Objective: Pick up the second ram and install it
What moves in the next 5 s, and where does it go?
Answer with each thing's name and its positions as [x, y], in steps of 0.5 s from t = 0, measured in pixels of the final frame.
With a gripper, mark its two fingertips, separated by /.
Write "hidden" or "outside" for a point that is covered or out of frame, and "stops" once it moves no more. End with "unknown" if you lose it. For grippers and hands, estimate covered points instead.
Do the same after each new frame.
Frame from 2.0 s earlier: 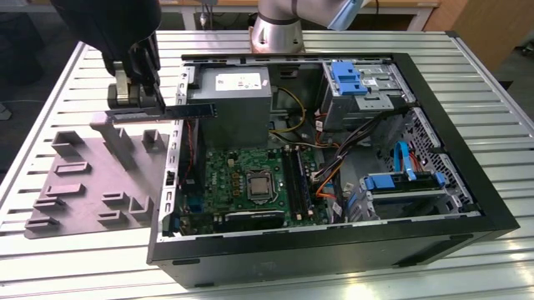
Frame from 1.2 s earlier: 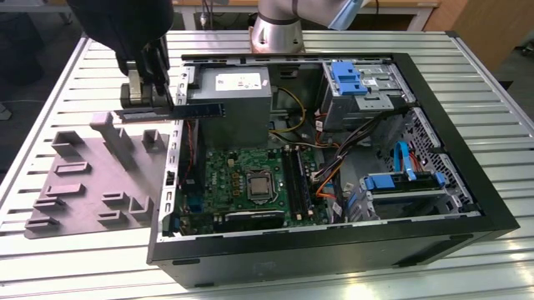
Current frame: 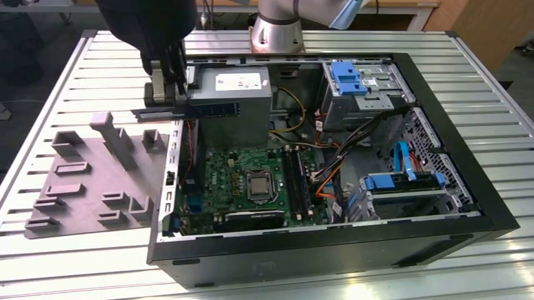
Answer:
blue RAM stick: [186, 112] [192, 112] [199, 112] [205, 111] [211, 111] [216, 111] [221, 111] [227, 111] [233, 111] [238, 110] [244, 110]
gripper: [179, 113]/[179, 114] [185, 112]/[185, 113] [192, 112]/[192, 113] [199, 112]/[199, 113] [205, 111]/[205, 112] [211, 111]/[211, 112] [217, 111]/[217, 112] [223, 111]/[223, 112] [229, 110]/[229, 111] [234, 110]/[234, 111] [240, 110]/[240, 111]

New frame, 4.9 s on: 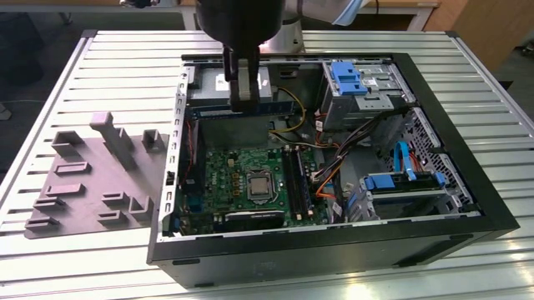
blue RAM stick: [243, 110] [249, 110] [255, 110] [261, 109] [268, 109] [275, 109] [281, 109] [288, 109] [295, 109] stops
gripper: [239, 110]/[239, 111] [245, 110]/[245, 111] [251, 109]/[251, 110] [257, 109]/[257, 110] [263, 109]/[263, 110] [269, 109]/[269, 110] [274, 108]/[275, 109] [281, 108]/[281, 109] [289, 108]/[289, 109] [291, 109]/[291, 110] [290, 112]/[290, 113]

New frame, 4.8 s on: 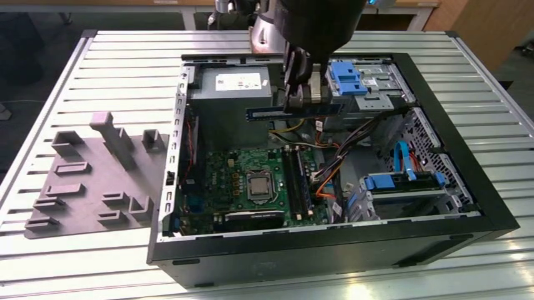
blue RAM stick: [295, 112] [293, 115] [292, 118] [290, 122] [289, 125] [288, 127] [287, 130] [286, 132] [286, 134] stops
gripper: [290, 110]/[291, 111] [289, 114]/[290, 115] [288, 118]/[288, 119] [287, 121]/[287, 122] [285, 125]/[285, 126] [284, 127]/[284, 128] [284, 129]/[284, 130] [283, 131]/[283, 132] [283, 134]/[283, 134] stops

